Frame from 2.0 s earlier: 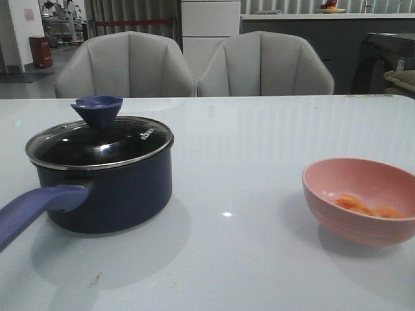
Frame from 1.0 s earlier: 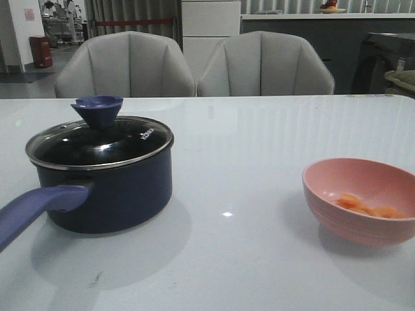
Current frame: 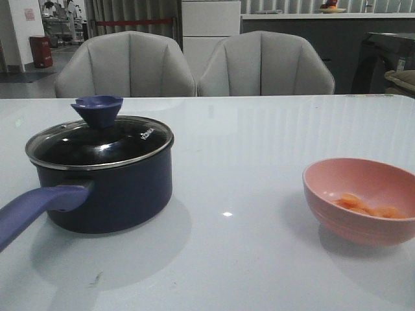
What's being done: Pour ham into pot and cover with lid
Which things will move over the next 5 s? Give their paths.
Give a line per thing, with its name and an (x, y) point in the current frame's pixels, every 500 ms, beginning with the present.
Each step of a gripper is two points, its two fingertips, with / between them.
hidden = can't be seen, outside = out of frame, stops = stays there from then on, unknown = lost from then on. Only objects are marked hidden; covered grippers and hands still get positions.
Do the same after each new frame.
left gripper: outside outside outside outside (36, 63)/(112, 58) (51, 78)/(128, 76) (59, 107)/(135, 109) (61, 119)/(133, 117) (67, 124)/(132, 120) (76, 122)/(131, 118) (78, 116)/(131, 112)

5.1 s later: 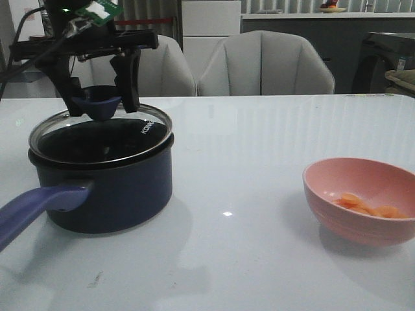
glass lid with blue knob: (101, 128) (59, 80) (0, 100) (0, 161) hidden hidden hidden hidden hidden hidden hidden
left gripper: (78, 115)/(131, 111) (32, 65)/(87, 60) (0, 67)/(9, 62) outside outside outside outside outside outside outside outside

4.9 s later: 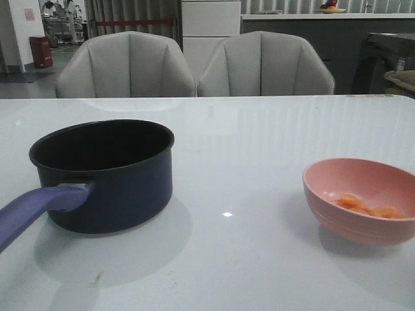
pink bowl: (367, 201) (367, 201) (367, 201) (367, 201) (367, 201) (361, 200) (342, 157) (223, 66) (131, 28) (89, 23) (86, 23)
orange ham slices: (367, 209) (367, 209) (367, 209) (367, 209) (367, 209) (361, 208) (340, 169) (225, 94) (141, 62) (105, 57) hidden
right gripper: outside outside outside outside (393, 179)/(414, 189) (400, 202)/(414, 209) (377, 157)/(393, 165) (258, 62)/(274, 70) (159, 28)/(175, 34) (106, 22)/(124, 28) (97, 15)/(115, 21)

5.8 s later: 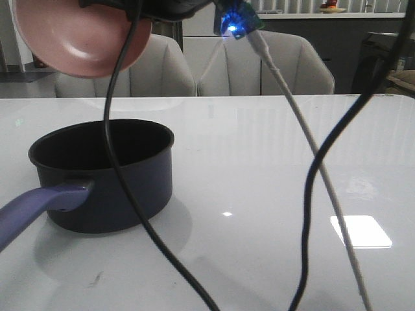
pink bowl: (82, 23) (170, 75) (276, 131) (313, 161) (334, 186) (341, 194) stops
right gripper: (83, 4)/(101, 10) (183, 64)/(200, 71) (302, 133)/(317, 141) (341, 158)/(362, 165) (362, 174)/(391, 178) (380, 126)/(412, 128) outside outside outside outside outside

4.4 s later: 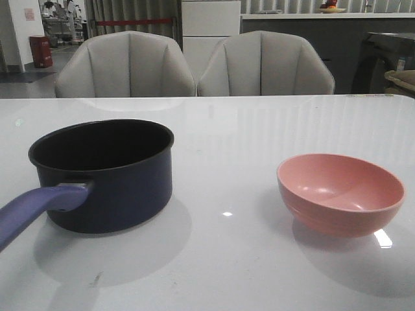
glass lid with blue knob: hidden hidden hidden hidden hidden hidden hidden hidden (3, 102) (48, 108) (93, 126)
left gripper: outside outside outside outside outside outside outside outside (0, 87)/(18, 85) (34, 91)/(70, 90) (70, 108)/(121, 110)

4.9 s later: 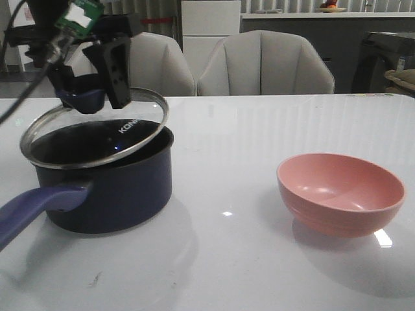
glass lid with blue knob: (94, 123) (91, 135) (94, 130) (97, 131) (101, 132) (103, 133) stops
left gripper: (70, 105)/(121, 106) (71, 115)/(121, 119) (74, 110)/(124, 113) (77, 110)/(127, 112) (80, 109)/(130, 112) (82, 109)/(132, 111) (78, 113)/(131, 116) (53, 76)/(112, 84) (6, 34)/(32, 38) outside outside

